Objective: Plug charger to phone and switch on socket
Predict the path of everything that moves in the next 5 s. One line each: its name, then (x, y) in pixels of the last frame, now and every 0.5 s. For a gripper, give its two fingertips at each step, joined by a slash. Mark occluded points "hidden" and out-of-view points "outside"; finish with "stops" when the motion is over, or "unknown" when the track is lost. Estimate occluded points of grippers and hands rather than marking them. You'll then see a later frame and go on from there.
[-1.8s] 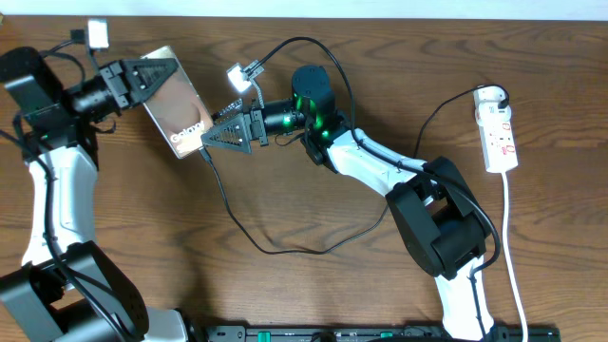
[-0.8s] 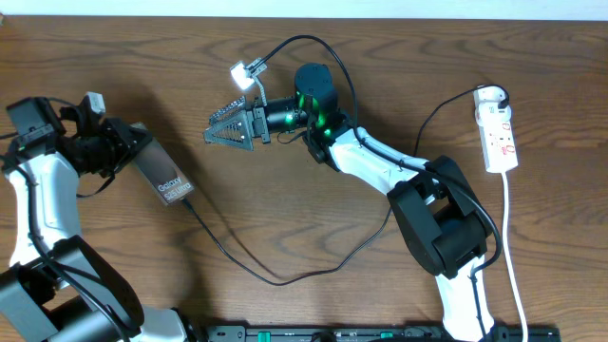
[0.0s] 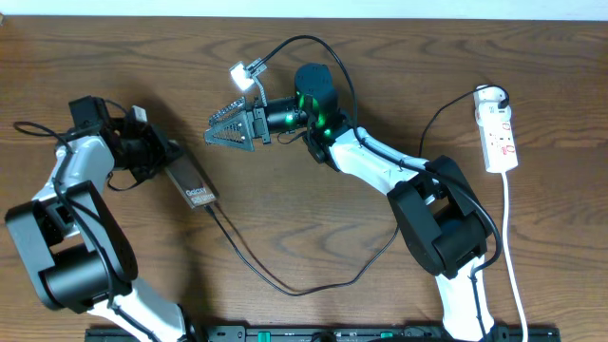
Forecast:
Galaxy smartphone: (188, 177) (198, 179) (208, 181) (214, 181) stops
black charging cable: (383, 250) (389, 252) (396, 253) (400, 251) stops
robot's left gripper: (180, 152)/(181, 151) (186, 163)/(187, 161) (186, 169)/(192, 160) (179, 189)/(193, 172) (151, 167)/(174, 149) (150, 141)/(193, 130) (145, 139)/(189, 127) stops
robot's right gripper: (208, 136)/(211, 123) (208, 137)/(212, 126) (208, 137)/(212, 126) (208, 137)/(212, 126) (210, 142)/(215, 133) (243, 130)/(265, 136) (329, 112)/(372, 120) (513, 91)/(550, 117) (505, 109)/(537, 128) (498, 108)/(532, 124) (476, 112)/(509, 122)

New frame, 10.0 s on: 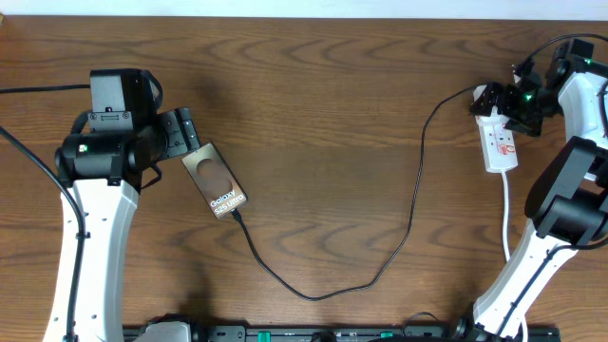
robot's left gripper: (145, 139)/(190, 127) (145, 139)/(190, 127) (145, 139)/(190, 127) (145, 139)/(190, 127) (145, 139)/(190, 127) (145, 139)/(190, 127) (145, 139)/(190, 127) (145, 139)/(190, 127) (136, 134)/(182, 121) (130, 162)/(179, 157) (144, 182)/(190, 180)
robot's right gripper: (472, 109)/(506, 124) (471, 109)/(504, 124) (470, 110)/(504, 125) (477, 119)/(513, 136) (513, 93)/(560, 114) (530, 86)/(590, 110) stops

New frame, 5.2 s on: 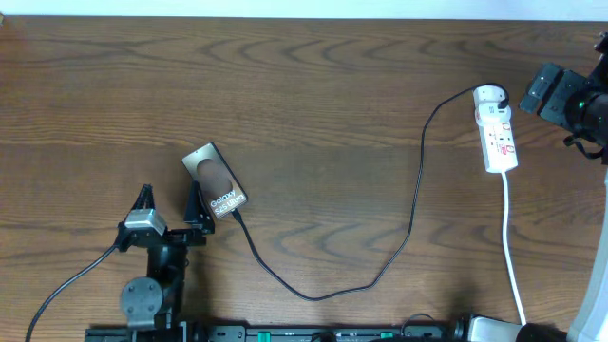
robot's left gripper: (152, 187)/(196, 184) (160, 196)/(203, 193) stops
robot's right gripper: (531, 87)/(590, 112) (531, 87)/(590, 112) (531, 87)/(590, 112) (531, 87)/(590, 112) (531, 87)/(590, 112) (537, 77)/(597, 103) (498, 104)/(554, 121) (480, 163)/(535, 173) (459, 190)/(510, 198) stops

